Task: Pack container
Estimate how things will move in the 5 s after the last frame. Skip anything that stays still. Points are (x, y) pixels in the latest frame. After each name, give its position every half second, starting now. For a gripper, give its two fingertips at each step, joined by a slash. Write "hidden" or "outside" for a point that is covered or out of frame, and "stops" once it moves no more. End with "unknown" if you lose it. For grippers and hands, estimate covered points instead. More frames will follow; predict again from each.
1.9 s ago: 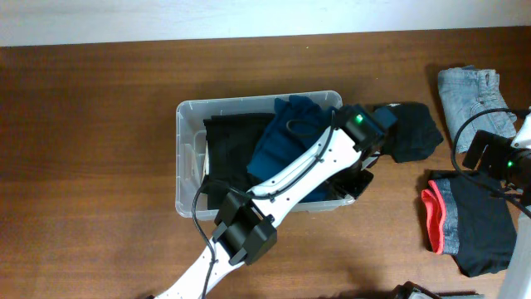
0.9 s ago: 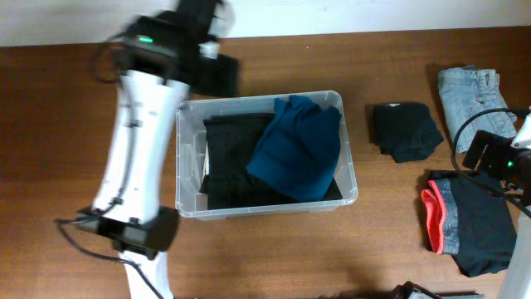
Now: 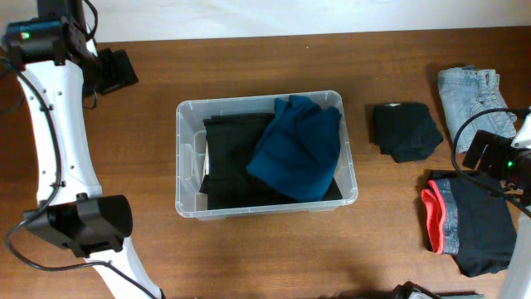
robot's right gripper: (473, 147)/(524, 165) (456, 135)/(504, 151) (451, 105)/(492, 120) (489, 113)/(516, 146) (491, 117)/(508, 154) (465, 113)/(478, 148) (448, 111)/(458, 147) (448, 109)/(458, 145) (429, 113)/(442, 147) (431, 121)/(445, 156) (432, 128)/(448, 161)

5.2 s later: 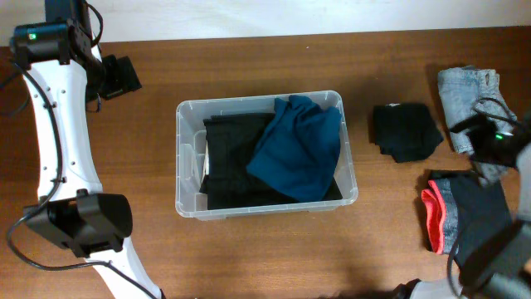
robot's right gripper: (453, 132)/(469, 168) (480, 186)/(494, 229) (493, 225)/(493, 269) (493, 235)/(488, 276) (496, 239)/(493, 280) (500, 247)/(497, 289) (501, 240)/(500, 281) (492, 231)/(495, 271) (488, 233)/(490, 273) (486, 229)/(490, 268) (487, 220)/(490, 257)

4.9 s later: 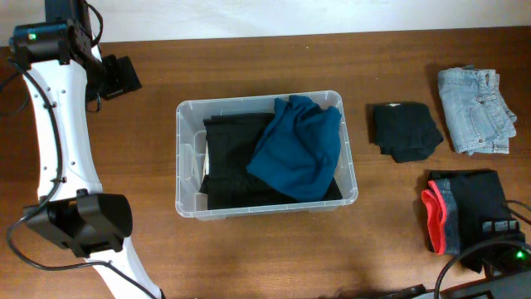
black shorts with red and grey waistband: (469, 218) (465, 208) (462, 202) (458, 200) (453, 199) (462, 198) (461, 160) (404, 117) (296, 111) (232, 129) (210, 140)
robot's right gripper: (488, 221)/(492, 259) (490, 210)/(490, 244) (487, 214)/(485, 236) (479, 227)/(479, 234) (472, 229)/(472, 229) (480, 207)/(480, 207) (479, 159)/(479, 159) (404, 108)/(404, 108) (289, 96)/(289, 96) (226, 114)/(226, 115) (211, 124)/(211, 125)

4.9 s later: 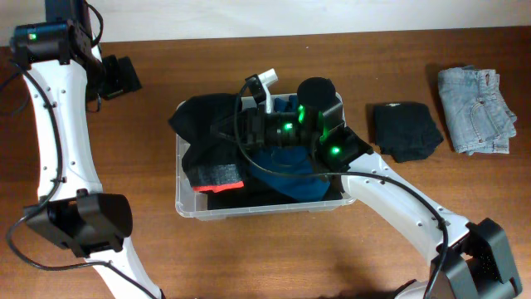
black shorts with red and grey waistband: (212, 140) (206, 142) (204, 147) (213, 148) (216, 149) stops
robot's right gripper: (211, 126)/(211, 126) (202, 130)/(202, 130) (205, 137)/(209, 141) (228, 144)/(241, 150) (241, 106)/(266, 108) (233, 127)/(233, 127) (222, 154)/(222, 154) (222, 151)/(223, 151) (202, 110)/(202, 110) (209, 122)/(210, 122) (224, 129)/(224, 129)

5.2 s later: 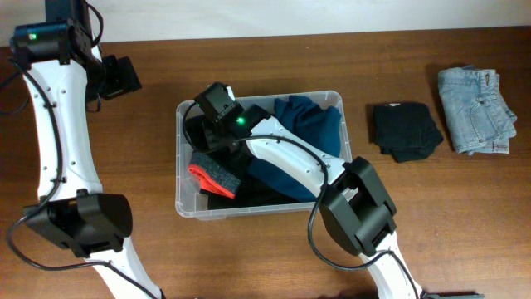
robot's right gripper: (224, 130)/(224, 130) (214, 138)/(214, 138) (211, 161)/(211, 161) (218, 174)/(218, 174) (218, 160)/(218, 160) (206, 105)/(208, 105) (207, 123)/(209, 122) (214, 135)/(214, 135) (226, 115)/(232, 113) (357, 74)/(406, 86) (469, 82)/(509, 113)

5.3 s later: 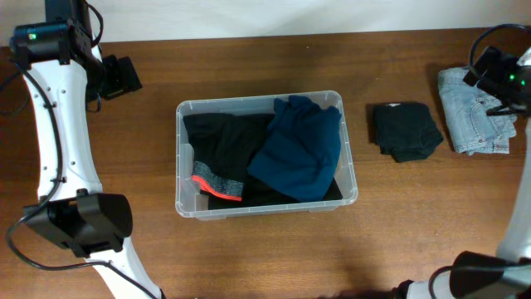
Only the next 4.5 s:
folded light blue denim shorts: (476, 110) (476, 110) (476, 110) (476, 110) (476, 110) (476, 110) (479, 110) (487, 107) stops
robot's right gripper: (476, 73)/(523, 97) (469, 105)/(514, 115) (454, 106)/(497, 106) (449, 119)/(489, 114) (447, 127)/(484, 119) (453, 129)/(488, 117) (461, 129)/(495, 116) (473, 131)/(490, 125) (477, 130)/(479, 130) (477, 128)/(477, 128)

